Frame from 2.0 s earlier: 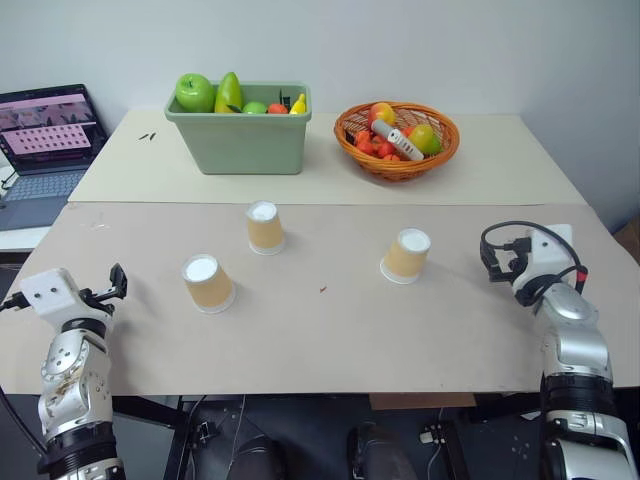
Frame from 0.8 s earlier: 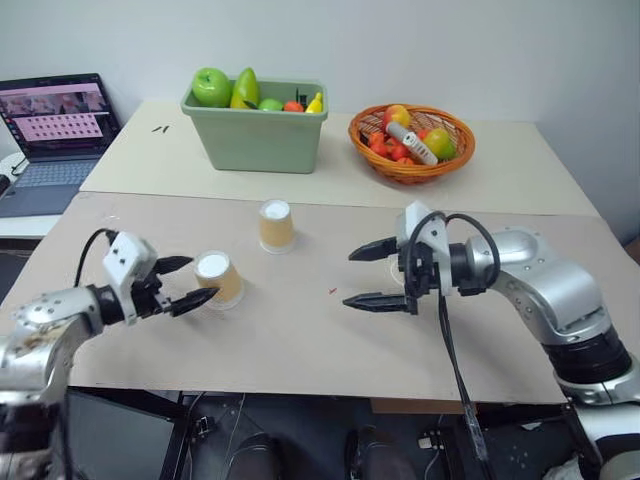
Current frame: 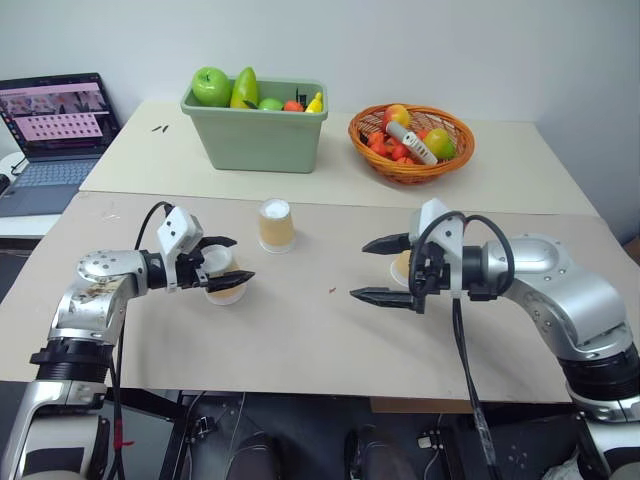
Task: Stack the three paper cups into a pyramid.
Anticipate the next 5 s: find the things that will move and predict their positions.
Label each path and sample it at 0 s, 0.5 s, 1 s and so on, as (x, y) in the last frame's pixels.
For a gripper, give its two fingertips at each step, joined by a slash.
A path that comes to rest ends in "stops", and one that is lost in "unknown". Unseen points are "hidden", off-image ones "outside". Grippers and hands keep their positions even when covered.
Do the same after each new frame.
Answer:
tan paper cup: (222, 275) (221, 277) (271, 279) (320, 282) (329, 281) (331, 281) (331, 281) (331, 281) (331, 281) (333, 280) (340, 283)
tan paper cup: (276, 226) (276, 226) (277, 226) (279, 225) (280, 224) (283, 224) (284, 224) (284, 228) (274, 255) (267, 281) (298, 277)
left gripper: (255, 273)/(237, 242) (246, 273)/(232, 251) (295, 281)/(285, 255) (344, 288)/(337, 259) (336, 254)/(319, 218) (295, 222)/(258, 200) (301, 229)/(267, 210) (310, 224)/(282, 206) (298, 253)/(274, 232) (290, 283)/(270, 257) (320, 279)/(303, 254)
right gripper: (349, 292)/(362, 249) (350, 291)/(363, 248) (354, 284)/(369, 242) (358, 276)/(375, 235) (357, 275)/(373, 235) (352, 278)/(368, 238) (352, 276)/(367, 236) (355, 272)/(372, 233) (357, 277)/(374, 239) (358, 281)/(375, 243) (364, 277)/(383, 240)

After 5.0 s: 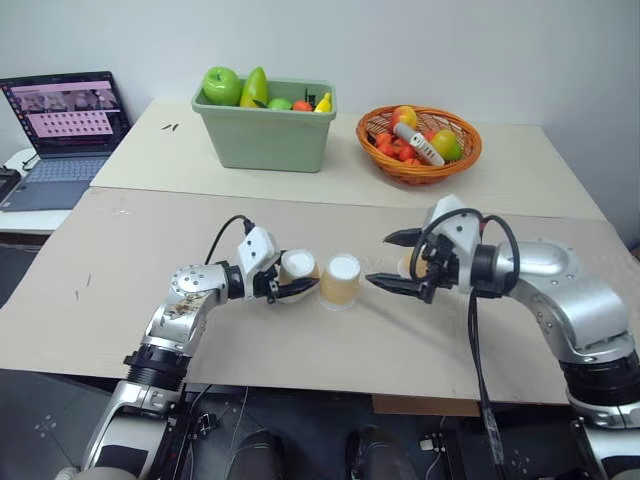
tan paper cup: (422, 259) (421, 259) (425, 261) (408, 250) (401, 242) (401, 242) (398, 230) (380, 188) (320, 227) (327, 236) (320, 239)
left gripper: (320, 279)/(303, 254) (304, 270)/(287, 232) (289, 263)/(275, 219) (293, 260)/(277, 217) (295, 257)/(278, 214) (295, 259)/(277, 216) (291, 264)/(273, 222) (279, 276)/(259, 236) stops
right gripper: (364, 277)/(383, 240) (365, 278)/(384, 241) (458, 253)/(485, 220) (407, 280)/(425, 250) (400, 255)/(421, 230) (386, 239)/(407, 217) (387, 223)/(403, 204) (369, 182)/(383, 153) (307, 226)/(315, 187) (313, 234)/(322, 199) (305, 238)/(313, 202)

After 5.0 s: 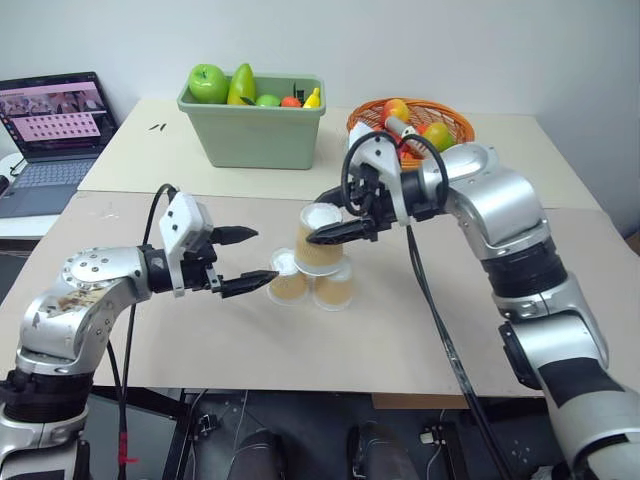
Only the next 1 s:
right gripper: (305, 238)/(313, 202) (295, 245)/(303, 208) (294, 227)/(301, 184)

